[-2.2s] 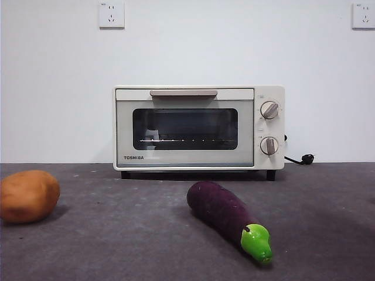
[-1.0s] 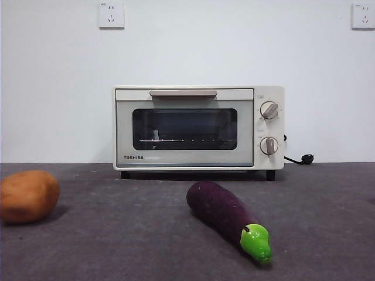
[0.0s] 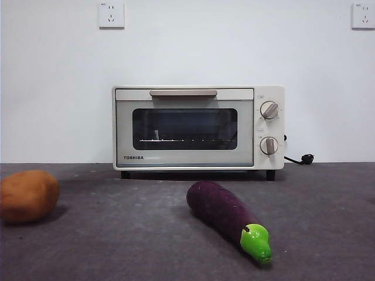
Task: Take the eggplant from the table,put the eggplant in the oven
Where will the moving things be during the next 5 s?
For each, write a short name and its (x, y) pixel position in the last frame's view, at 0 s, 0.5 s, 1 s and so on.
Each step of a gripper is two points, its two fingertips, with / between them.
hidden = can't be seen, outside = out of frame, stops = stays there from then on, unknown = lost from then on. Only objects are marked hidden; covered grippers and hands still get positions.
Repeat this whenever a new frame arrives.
left gripper: outside outside outside outside outside (149, 38)/(151, 36) (157, 62)/(160, 60) (165, 82)/(167, 80) (169, 90)/(172, 88) (171, 91)/(174, 88) (183, 96)/(185, 93)

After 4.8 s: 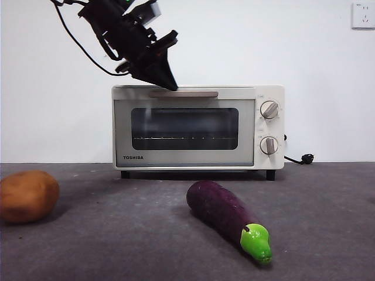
oven door with glass window: (185, 128) (184, 131) (184, 146) (183, 168) (183, 172) stops
left gripper: (175, 91)/(178, 88) (196, 104)/(199, 101) (207, 106)/(210, 103) (209, 104)/(212, 101) (189, 62)/(192, 60) (168, 11)/(171, 9) outside outside outside outside outside

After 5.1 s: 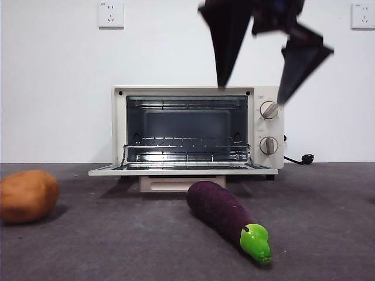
purple eggplant: (227, 218) (227, 218) (227, 218) (222, 212) (205, 159) (203, 105) (210, 110) (215, 119) (224, 122) (226, 123) (228, 131)
right gripper: (221, 88)/(280, 104) (190, 189)/(265, 195) (199, 221)/(270, 221) (225, 233)/(257, 225) (212, 174)/(238, 168) (206, 113)/(226, 115) (210, 117)/(226, 121) (213, 125)/(227, 129) (222, 128)/(235, 132) (224, 129)/(237, 132) (214, 126)/(244, 134)

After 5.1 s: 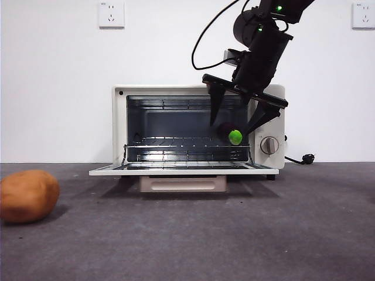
right gripper: (211, 126)/(246, 134) (207, 128)/(245, 137) (212, 119)/(254, 129) (212, 76)/(255, 89) (211, 34)/(254, 52) outside outside outside outside outside outside

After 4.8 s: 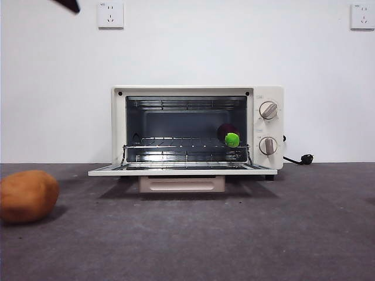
oven door with glass window: (183, 172) (183, 172) (183, 172) (183, 172) (184, 171) (184, 171) (185, 161) (185, 150) (185, 139) (185, 130) (185, 128)
left gripper: (77, 13)/(80, 11) (61, 71)/(64, 68) (60, 144)/(64, 141) (71, 164)/(74, 160) (84, 173)/(87, 170) (96, 179)/(99, 175) (104, 171)/(106, 167) (108, 160)/(111, 156) (114, 140)/(116, 136) (126, 117)/(127, 112) (131, 104)/(132, 100)

